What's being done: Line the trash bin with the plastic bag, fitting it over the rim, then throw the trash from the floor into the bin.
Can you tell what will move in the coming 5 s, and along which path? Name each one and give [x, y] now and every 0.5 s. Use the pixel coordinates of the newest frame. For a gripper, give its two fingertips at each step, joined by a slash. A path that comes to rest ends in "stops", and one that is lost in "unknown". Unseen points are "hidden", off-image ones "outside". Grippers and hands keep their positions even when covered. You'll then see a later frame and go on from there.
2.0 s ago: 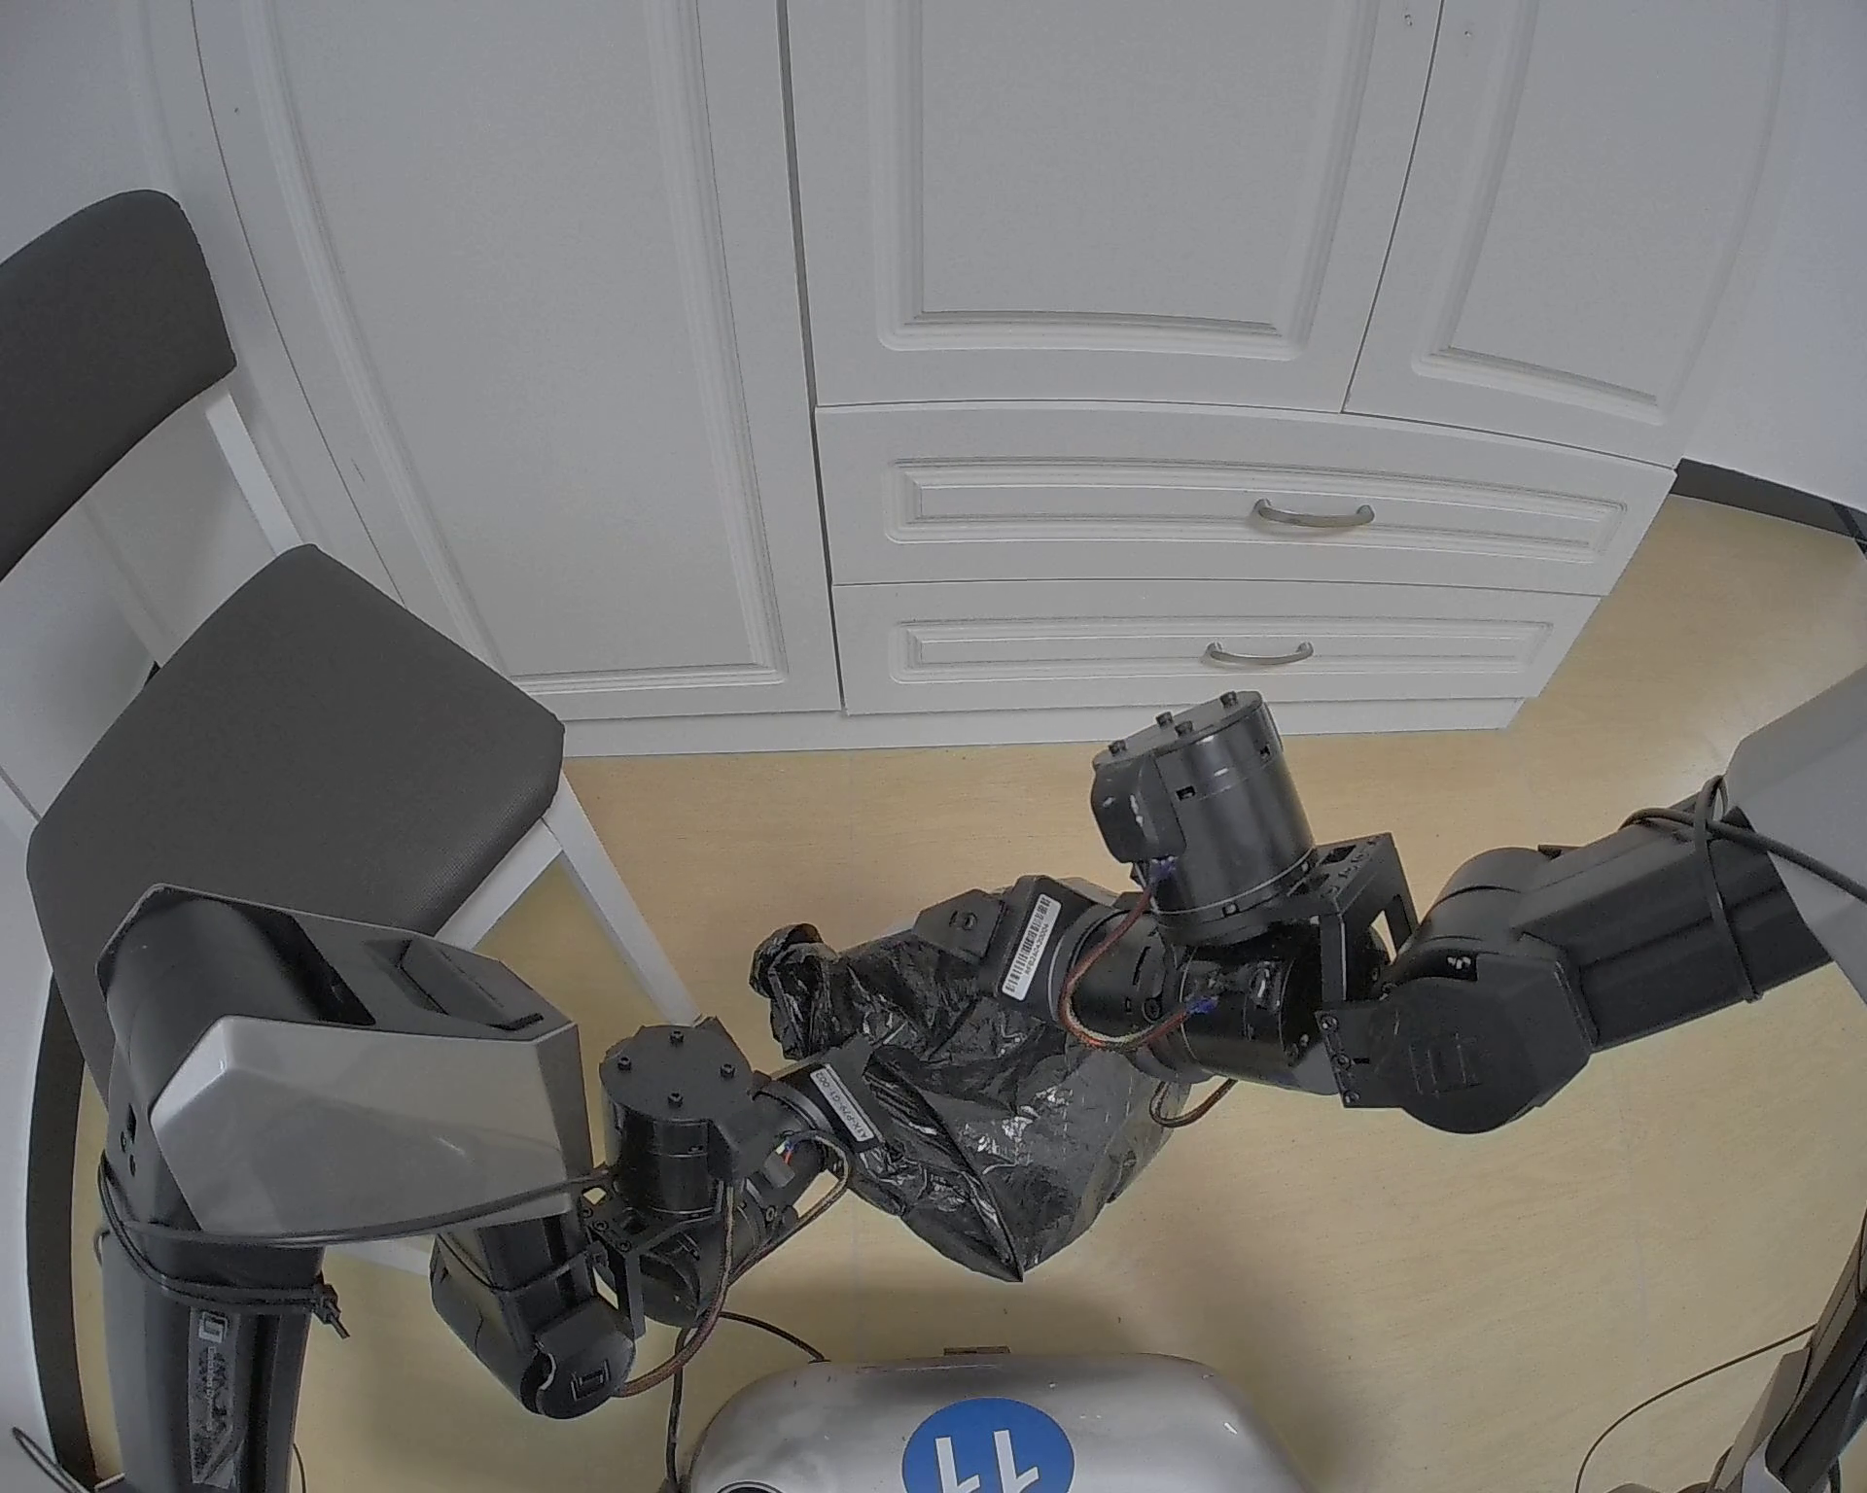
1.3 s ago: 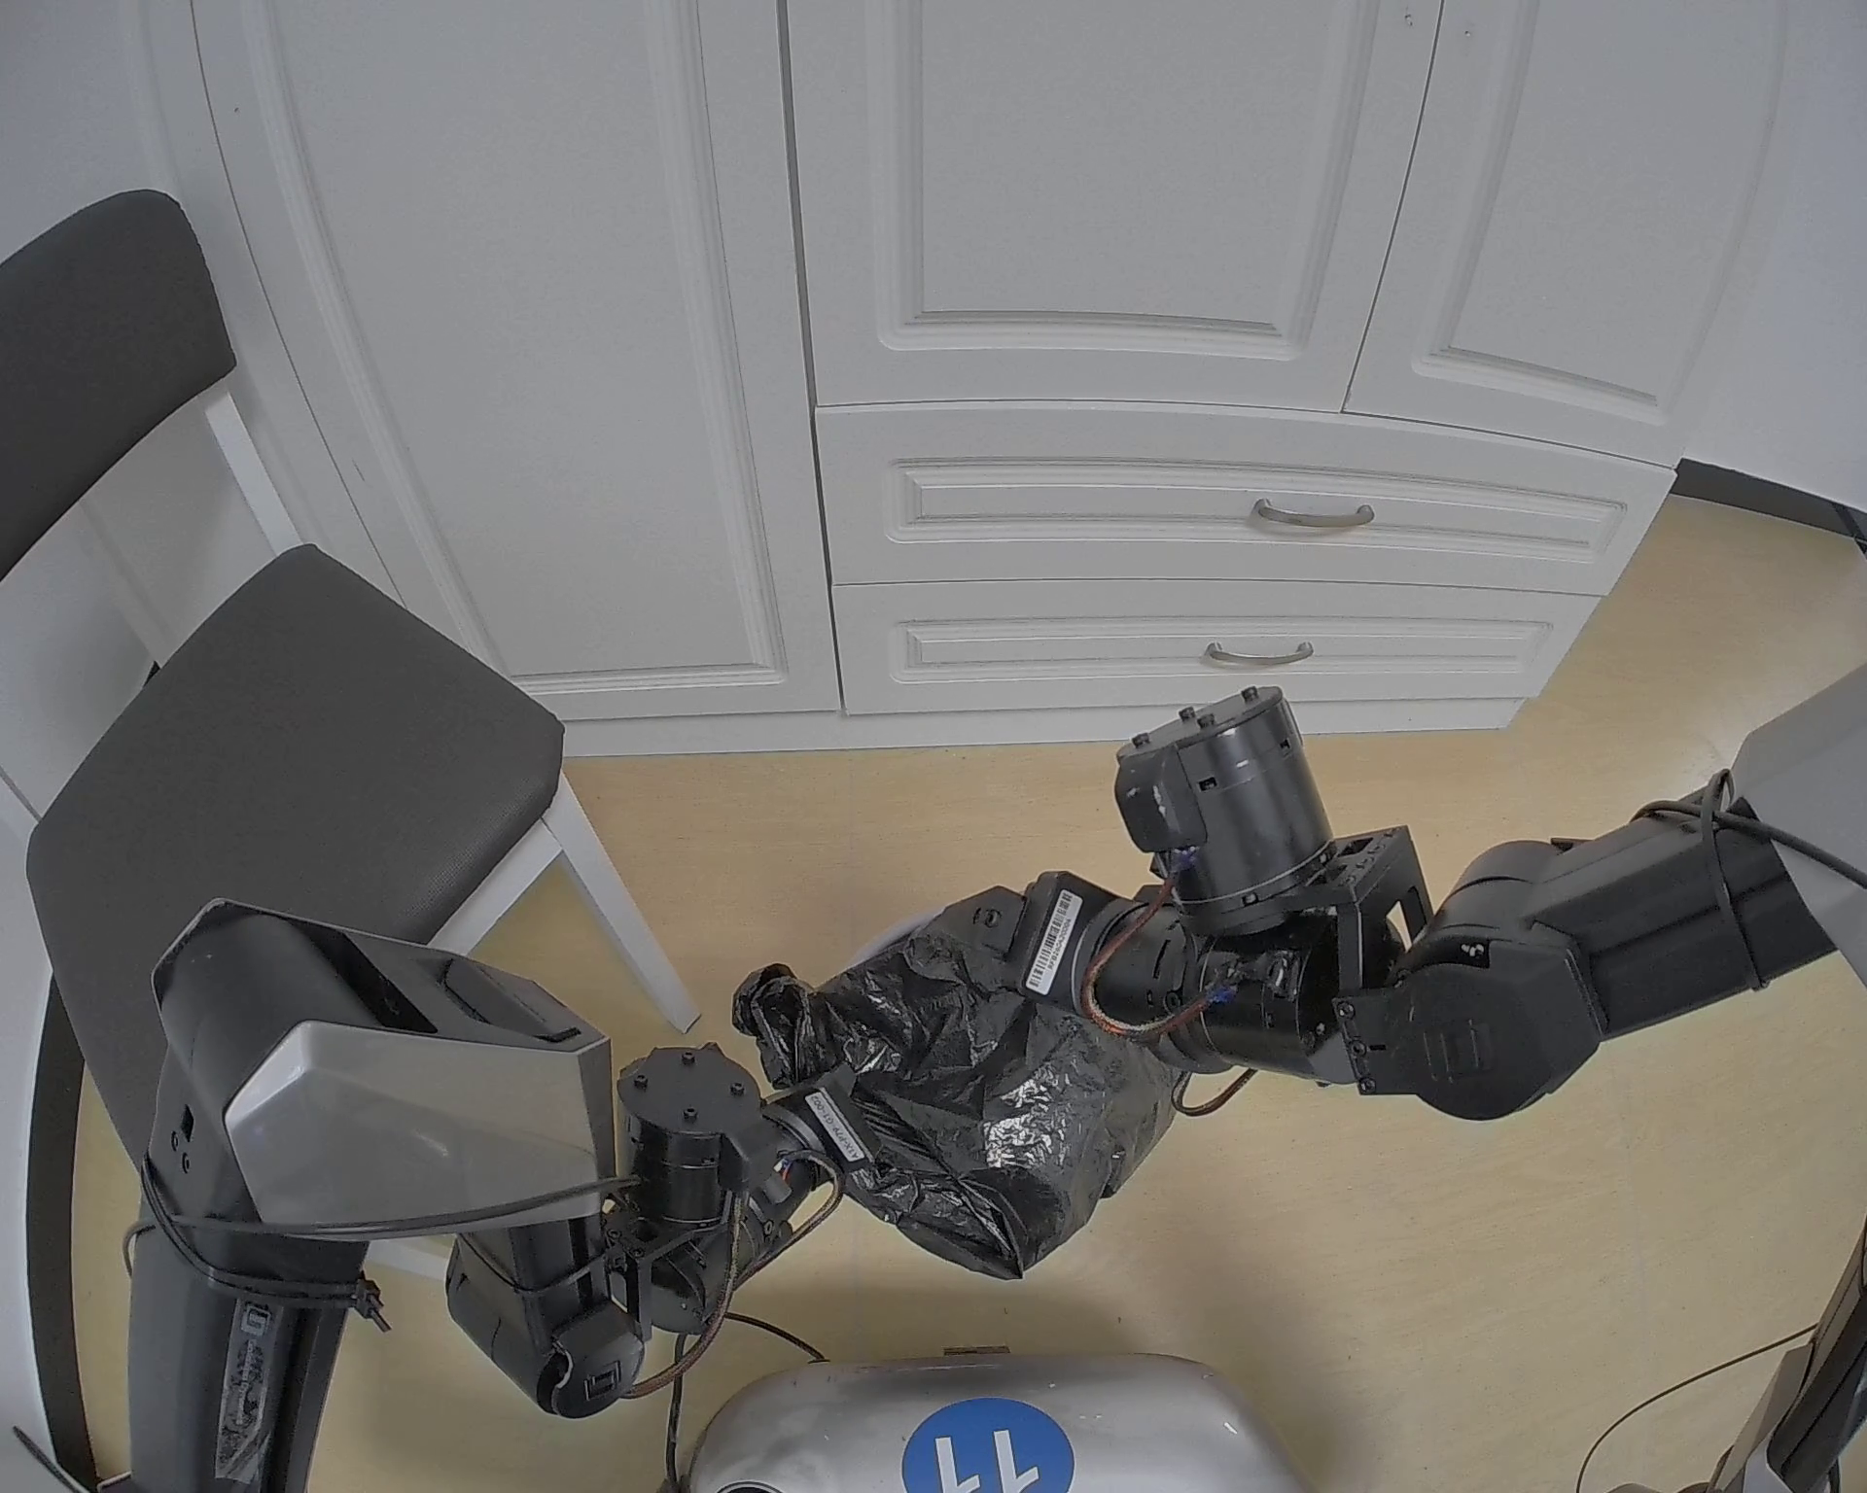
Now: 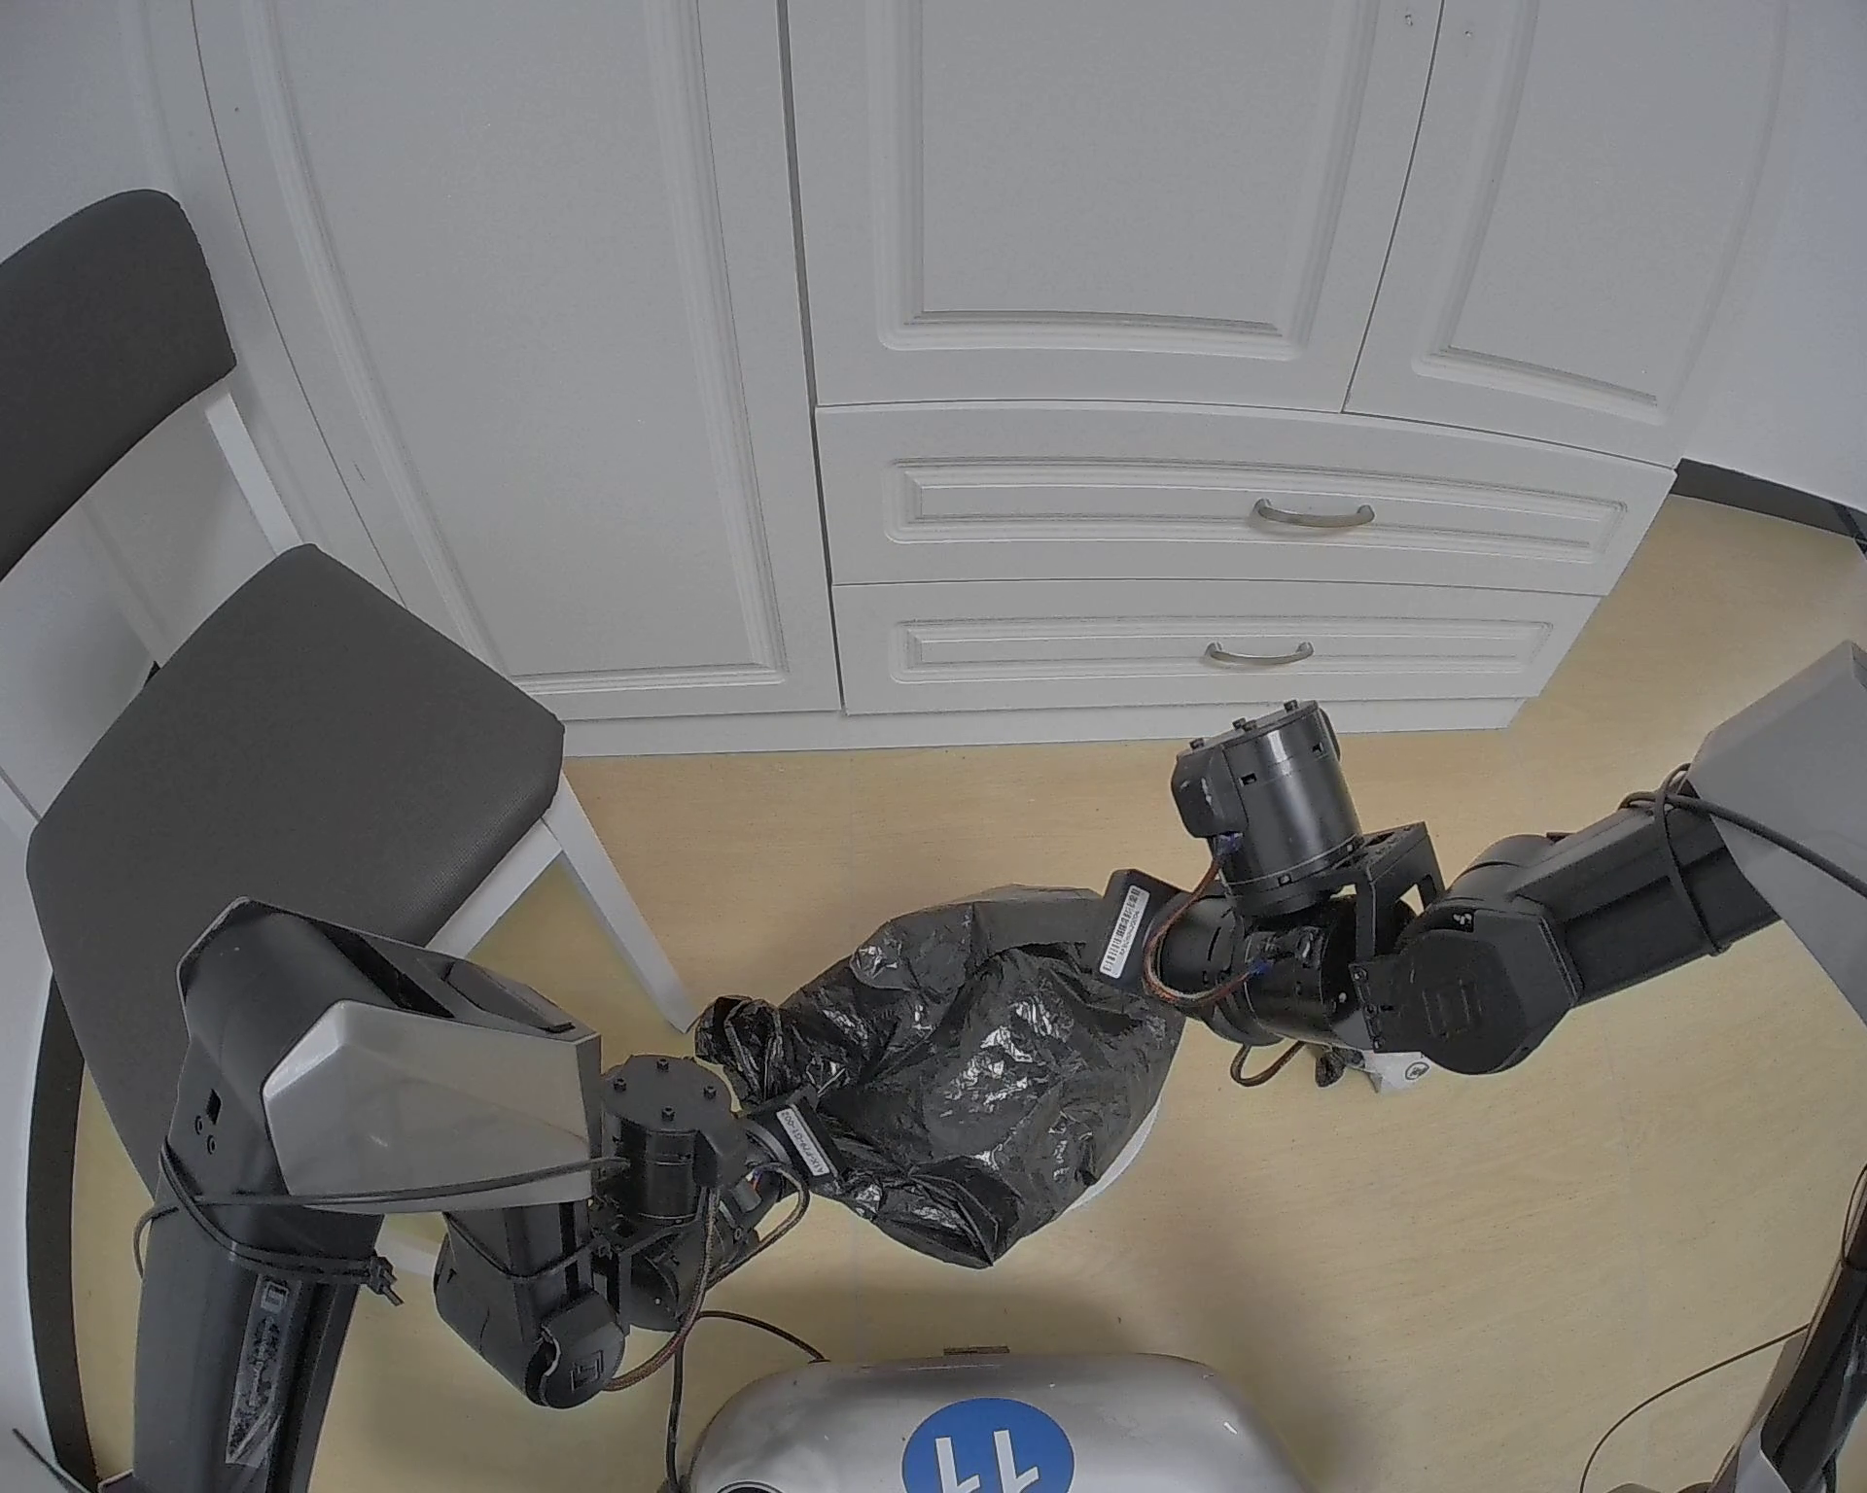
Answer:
black plastic bag: [951, 1073] [951, 1073] [942, 1085] [933, 1096] [945, 1101] [957, 1109] [968, 1098] [977, 1083] [989, 1078] [1001, 1061] [1003, 1042]
robot's left gripper: [802, 1097]/[809, 1095] [791, 1103]/[798, 1101] [804, 1125]/[812, 1123] [811, 1104]/[818, 1101] [824, 1070]/[831, 1068] [818, 1087]/[826, 1087] [861, 1092]/[869, 1092] [870, 1042]/[878, 1042] [950, 994]/[958, 994] [941, 980]/[949, 981] [994, 968]/[1003, 969]
robot's right gripper: [1116, 948]/[1124, 951] [1146, 919]/[1152, 922] [1017, 1003]/[1023, 1006] [1003, 1039]/[1009, 1042] [1065, 991]/[1072, 993] [1117, 919]/[1125, 922] [984, 981]/[991, 984] [977, 1085]/[984, 1087] [1091, 931]/[1097, 935] [1131, 911]/[1139, 914] [1093, 1032]/[1101, 1033]

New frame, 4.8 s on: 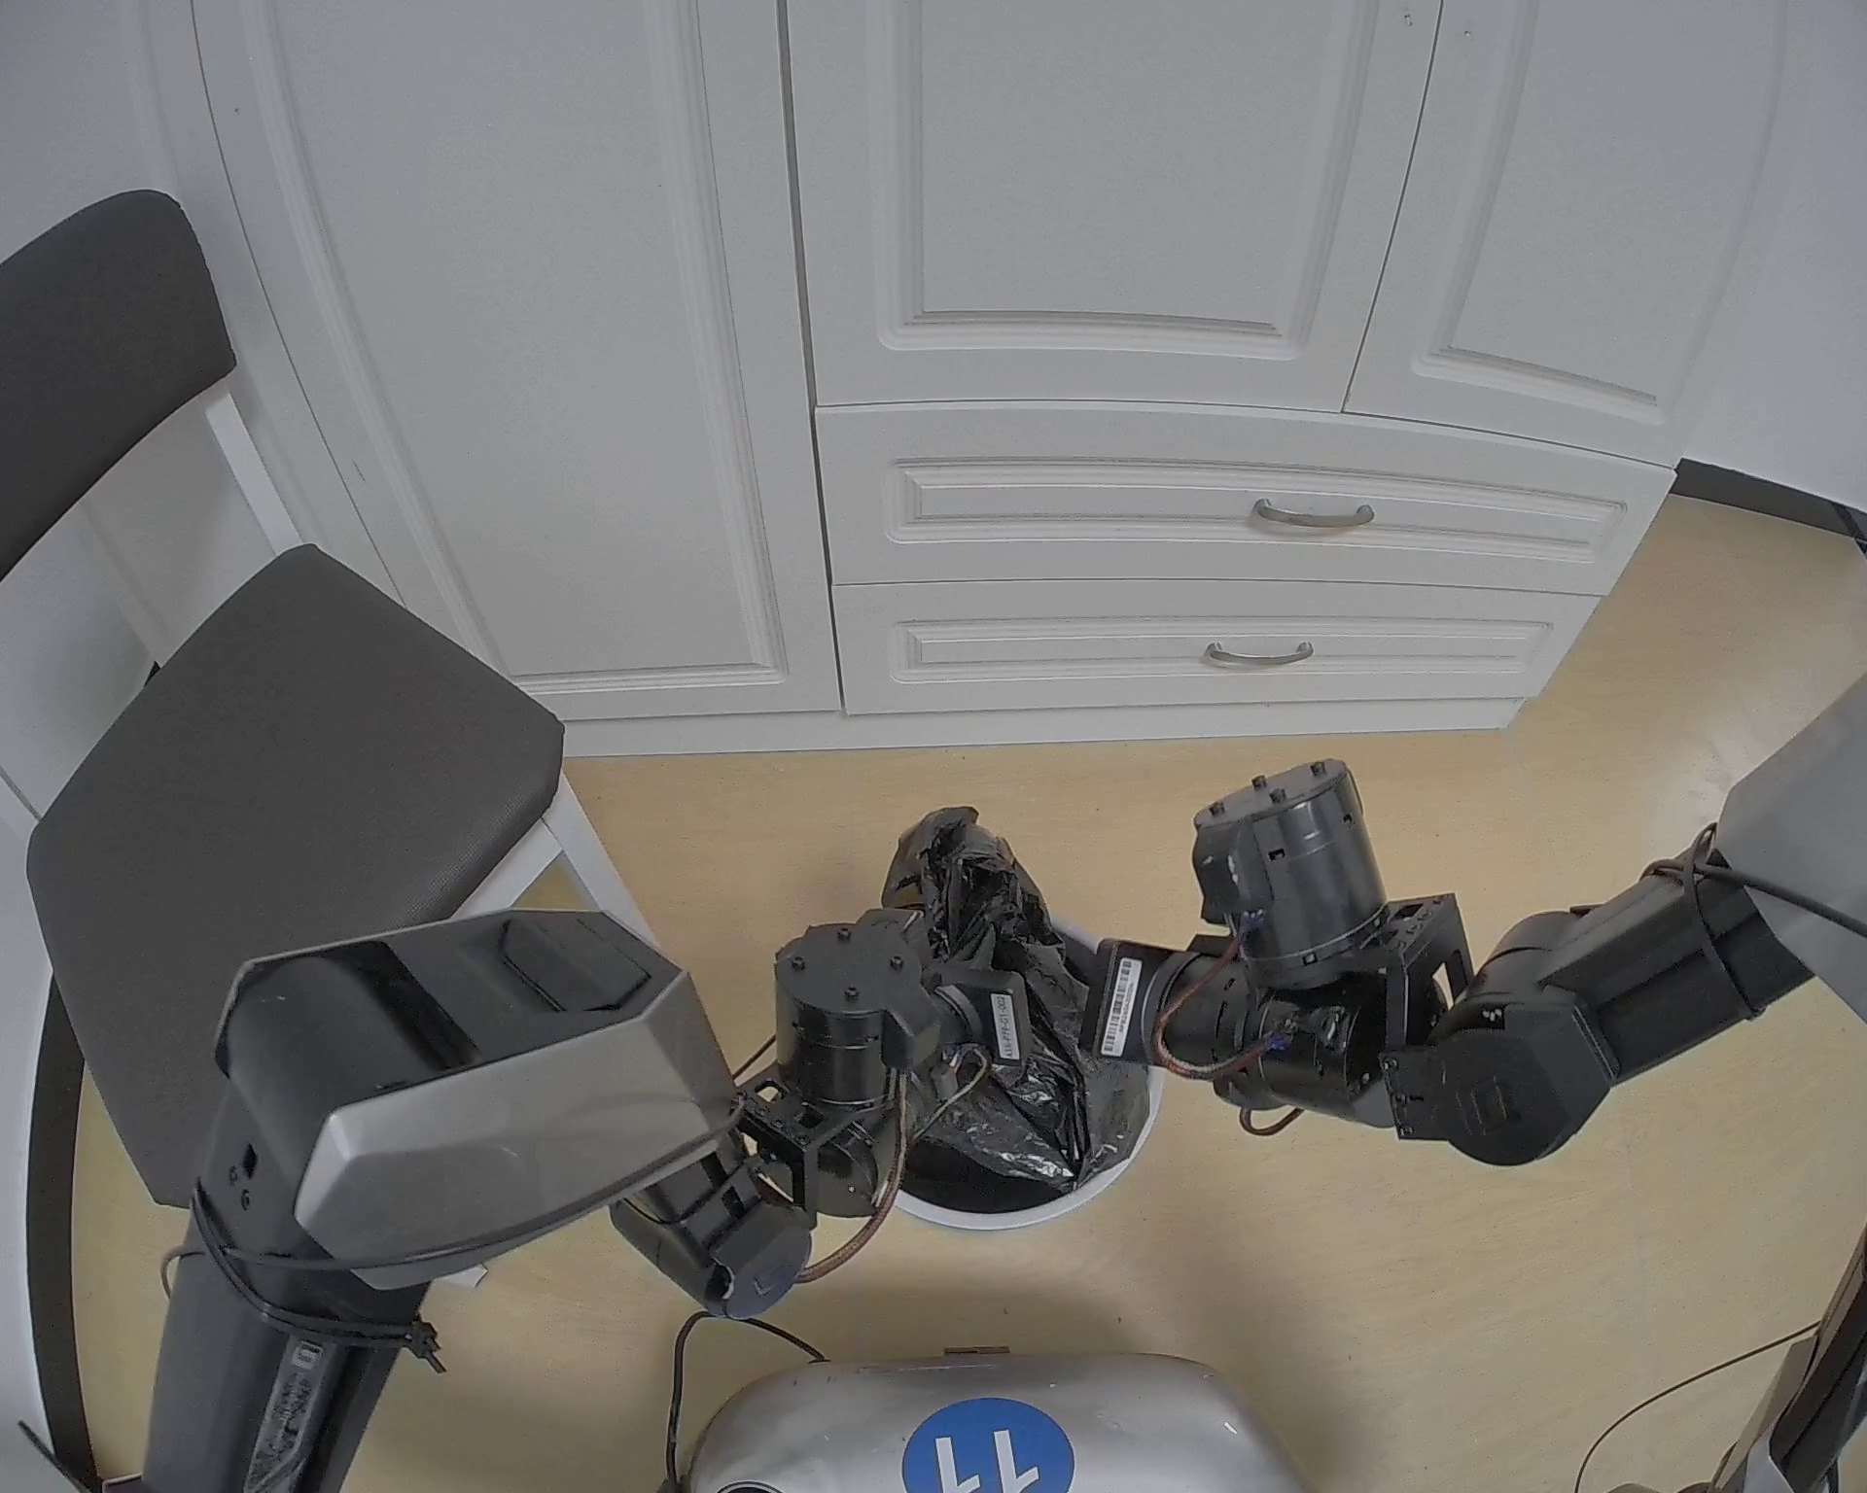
black plastic bag: [1006, 1026] [998, 1064] [989, 1073] [995, 1076] [983, 1067] stops
robot's left gripper: [976, 934]/[985, 935] [999, 1015]/[1007, 1016] [969, 1039]/[978, 1041] [983, 1062]/[992, 1065] [928, 1034]/[1040, 1077] [836, 991]/[990, 1064] [725, 970]/[867, 1041] [699, 970]/[838, 1036] [699, 966]/[838, 1032] [703, 947]/[844, 1011] [710, 946]/[851, 1009]
robot's right gripper: [1102, 993]/[1110, 994] [1092, 1055]/[1100, 1055] [1094, 1061]/[1102, 1061] [1095, 1086]/[1102, 1086] [1096, 1093]/[1104, 1093] [1082, 1090]/[1090, 1090] [1007, 1068]/[1015, 1069] [962, 1016]/[1105, 1037] [1014, 1026]/[1156, 1042] [990, 1012]/[1124, 1043] [1002, 1016]/[1121, 1044]

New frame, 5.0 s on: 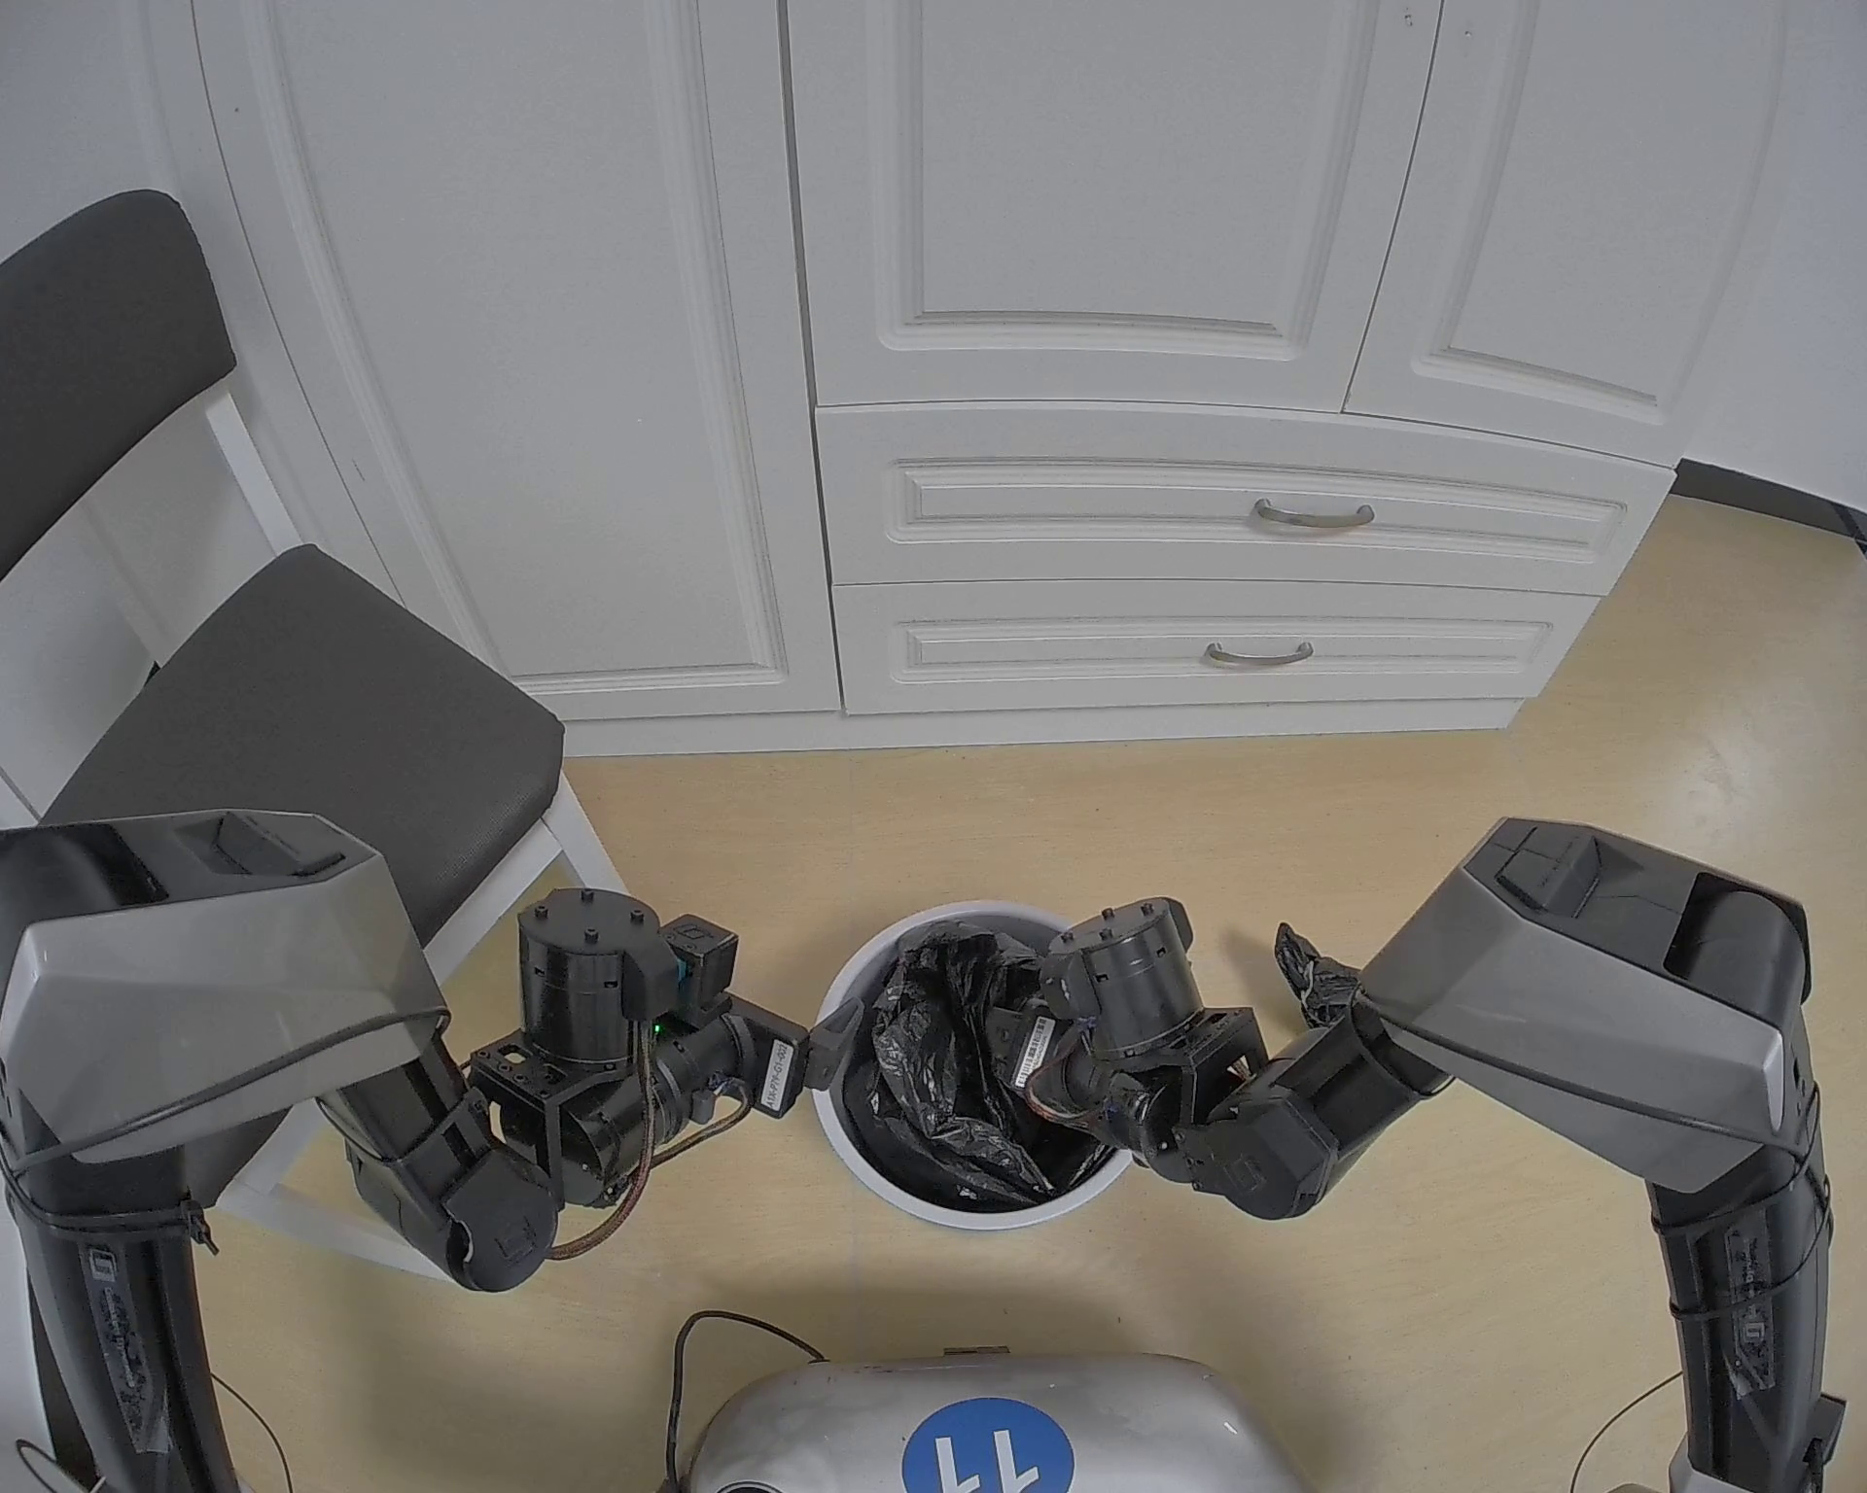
white round trash bin: [986, 1067] [986, 1067] [986, 1067] [986, 1067] [988, 1068] [991, 1070] [971, 1080] [954, 1088] stops
robot's left gripper: [710, 946]/[851, 1009] [730, 951]/[867, 1011] [725, 957]/[858, 1008] [725, 959]/[858, 1010] [726, 958]/[858, 1008] [729, 955]/[861, 1005] [731, 950]/[864, 999] [732, 950]/[865, 1000] [731, 951]/[864, 1000] [737, 952]/[868, 1000] [701, 926]/[832, 963]
robot's right gripper: [1002, 1016]/[1121, 1044] [1075, 993]/[1082, 994] [1105, 941]/[1112, 942] [1035, 966]/[1152, 990] [1048, 962]/[1181, 993] [1018, 942]/[1142, 983] [1003, 959]/[1124, 997] [1073, 981]/[1079, 982] [1073, 962]/[1080, 964] [1104, 939]/[1112, 940] [1172, 899]/[1179, 900]

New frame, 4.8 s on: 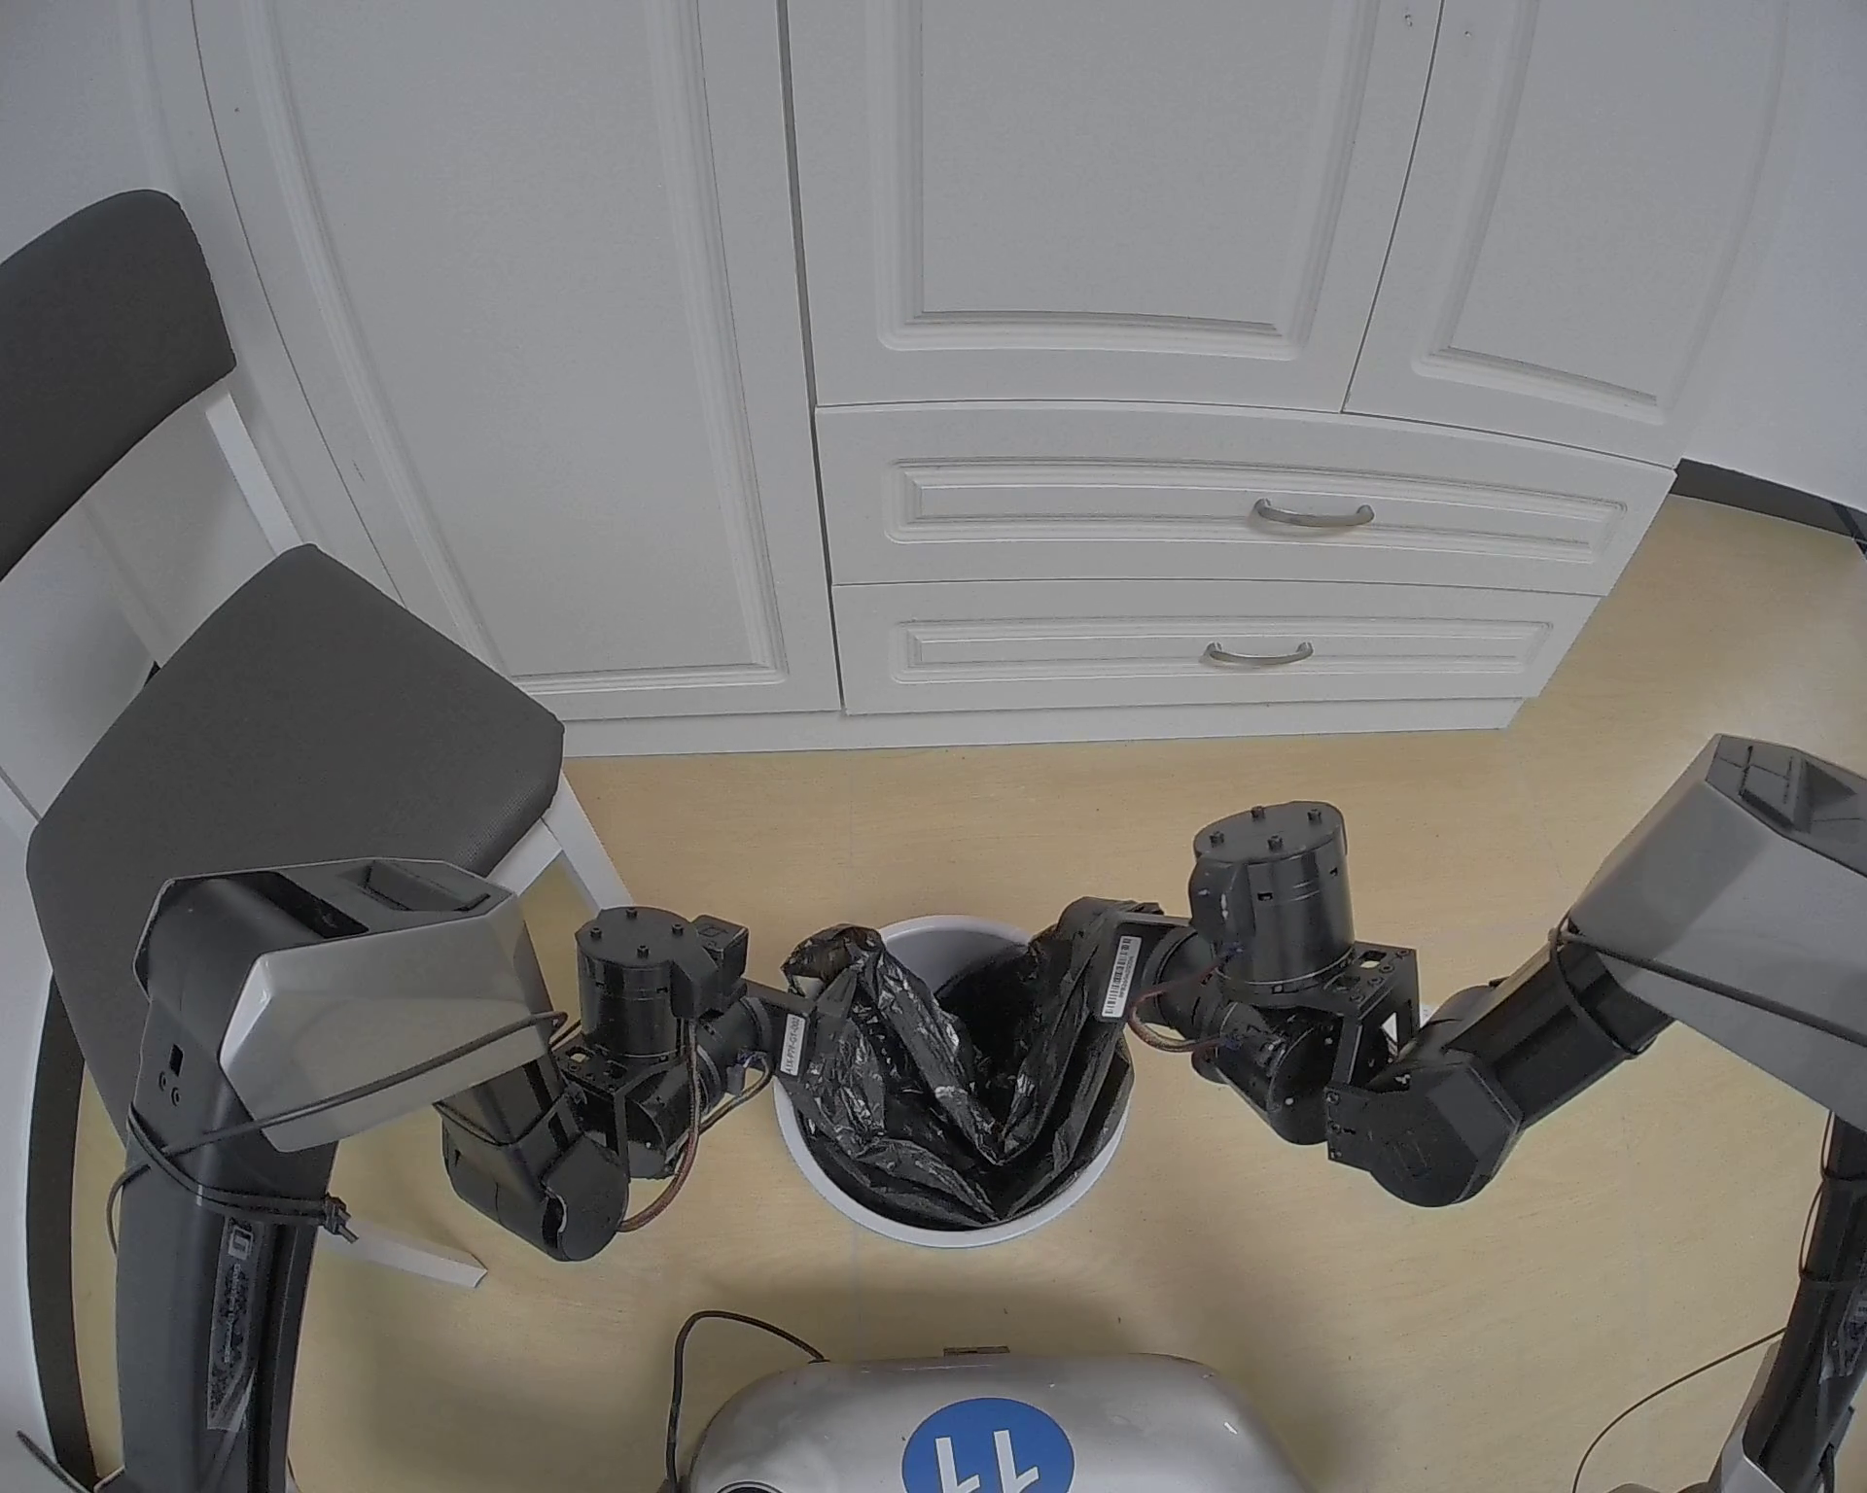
black plastic bag: [954, 1070] [962, 1063] [970, 1057] [977, 1057] [980, 1064] [985, 1069] [995, 1087] [1012, 1117] [1020, 1130] [1024, 1123] [1030, 1088]
robot's left gripper: [713, 936]/[844, 978] [725, 930]/[844, 954] [763, 921]/[770, 922] [805, 953]/[813, 955] [838, 989]/[845, 990] [839, 993]/[846, 994] [795, 1053]/[803, 1056] [748, 1098]/[755, 1101] [718, 1141]/[724, 1145] [720, 1113]/[727, 1116] [771, 1016]/[779, 1017]
robot's right gripper: [1138, 919]/[1145, 920] [1204, 882]/[1212, 882] [1235, 894]/[1243, 894] [1231, 913]/[1237, 914] [1200, 923]/[1206, 924] [1197, 922]/[1203, 924] [1262, 999]/[1269, 998] [1323, 1119]/[1329, 1116] [1385, 1175]/[1390, 1170] [1373, 1142]/[1379, 1138] [1374, 1013]/[1380, 1011]

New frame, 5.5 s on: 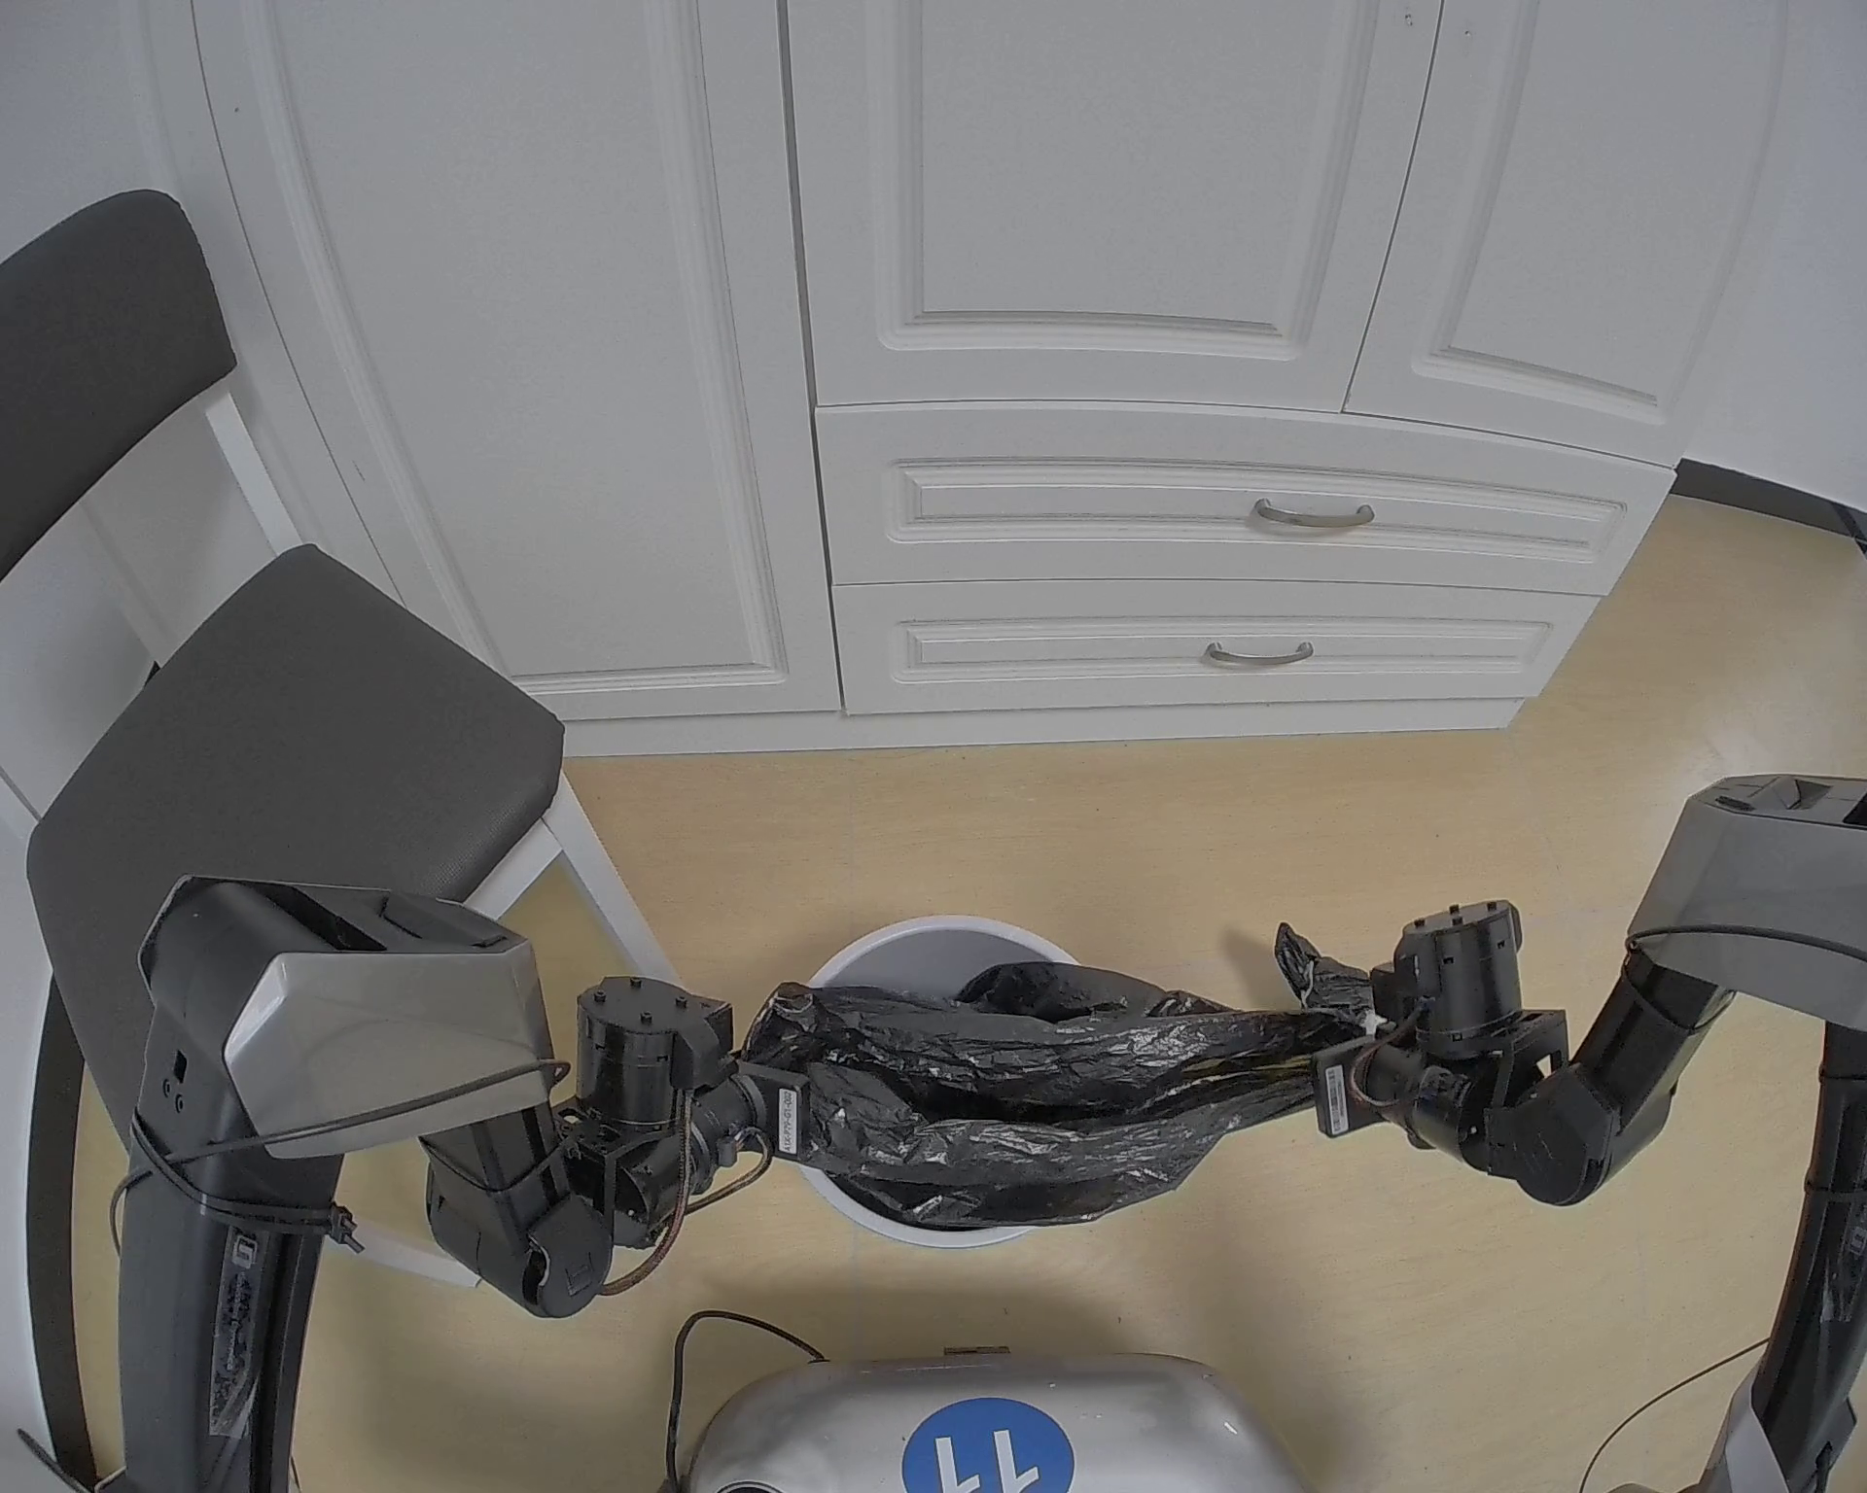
black plastic bag: [1030, 1096] [1017, 1124] [1010, 1147] [1009, 1155] [1009, 1149] [1018, 1134] [1022, 1110] [1014, 1091] [1001, 1061] [1012, 1029] [989, 1053]
robot's left gripper: [776, 1051]/[783, 1052] [764, 1060]/[771, 1063] [727, 1119]/[734, 1123] [714, 1141]/[721, 1146] [689, 1133]/[695, 1138] [676, 1122]/[683, 1127] [671, 1089]/[677, 1094] [676, 1052]/[683, 1055] [677, 1017]/[684, 1015] [718, 944]/[725, 942] [757, 1021]/[764, 1019]
robot's right gripper: [1345, 1047]/[1351, 1045] [1318, 1170]/[1324, 1166] [1329, 1261]/[1334, 1255] [1336, 1295]/[1340, 1289] [1352, 1257]/[1356, 1251] [1382, 1213]/[1387, 1207] [1387, 1114]/[1394, 1109] [1386, 1053]/[1393, 1052] [1371, 1007]/[1378, 1007] [1359, 923]/[1365, 924] [1349, 950]/[1356, 951]

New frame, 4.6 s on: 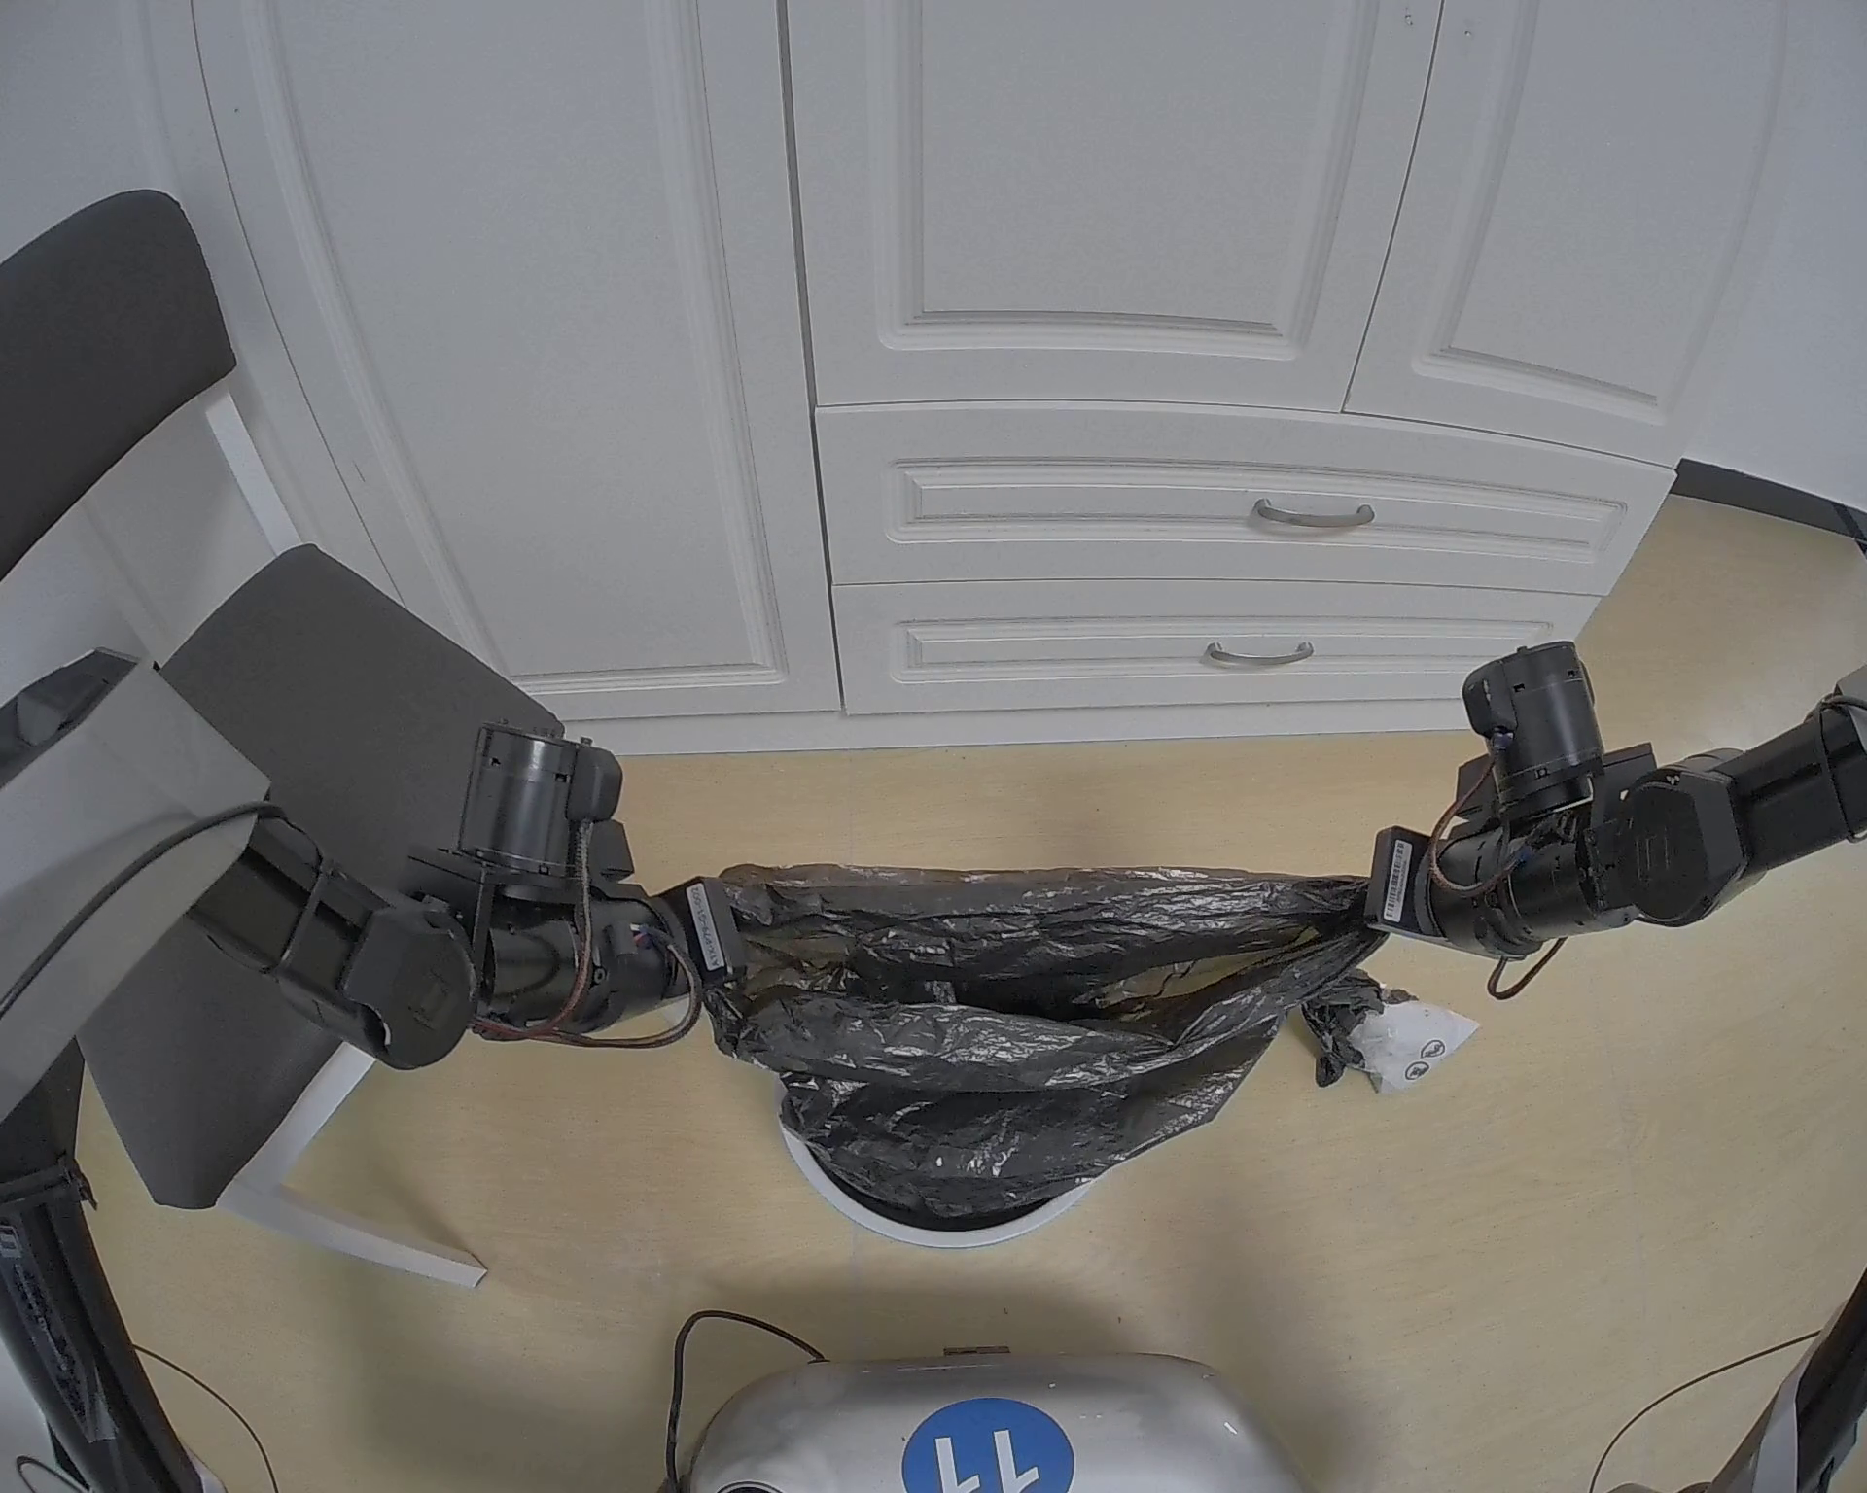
black plastic bag: [1015, 1023] [982, 1061] [973, 1112] [980, 1172] [969, 1152] [980, 1152] [980, 1152] [973, 1149] [969, 1147] [965, 1138] [949, 1139]
robot's left gripper: [736, 958]/[743, 955] [744, 1024]/[751, 1022] [689, 1069]/[696, 1068] [679, 1169]/[686, 1171] [687, 1127]/[694, 1129] [682, 1122]/[689, 1124] [687, 1113]/[694, 1115] [622, 1112]/[675, 1125] [543, 1079]/[679, 1110] [495, 1055]/[636, 1079] [495, 1048]/[638, 1076]
robot's right gripper: [1374, 913]/[1380, 915] [1327, 974]/[1333, 975] [1296, 1100]/[1302, 1099] [1326, 1231]/[1332, 1227] [1286, 1192]/[1292, 1189] [1285, 1230]/[1400, 1141] [1217, 1124]/[1345, 992] [1009, 1164]/[1120, 1023] [997, 1161]/[1094, 1046] [1076, 1012]/[1081, 1006] [1071, 969]/[1077, 964]

